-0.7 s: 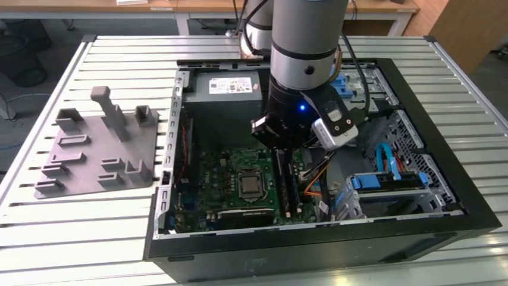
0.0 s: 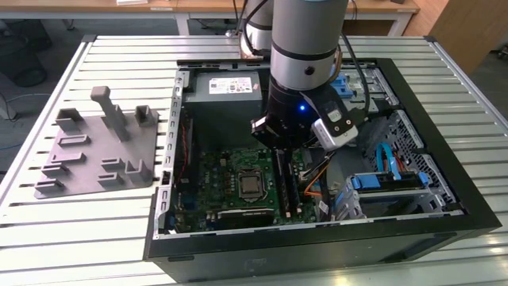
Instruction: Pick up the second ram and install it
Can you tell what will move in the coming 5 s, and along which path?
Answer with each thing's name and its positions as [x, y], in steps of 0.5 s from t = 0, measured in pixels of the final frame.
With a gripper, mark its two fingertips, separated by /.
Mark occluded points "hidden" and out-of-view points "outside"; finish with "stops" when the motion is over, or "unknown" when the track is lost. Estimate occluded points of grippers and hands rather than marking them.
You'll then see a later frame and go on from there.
gripper: [287, 161]/[287, 162] [286, 159]/[286, 159] [285, 161]/[285, 161] [284, 156]/[283, 156] [282, 151]/[281, 151] [281, 153]/[281, 153] [281, 154]/[281, 154] [281, 153]/[281, 153] [282, 154]/[282, 154] [283, 164]/[283, 164] [284, 173]/[284, 173]

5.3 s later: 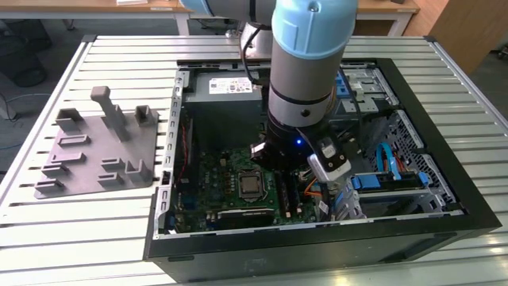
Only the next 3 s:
gripper: [285, 179]/[285, 179] [285, 184]/[285, 184] [285, 185]/[285, 185] [285, 186]/[285, 186] [286, 187]/[285, 187] [287, 182]/[287, 182] [284, 167]/[284, 167]

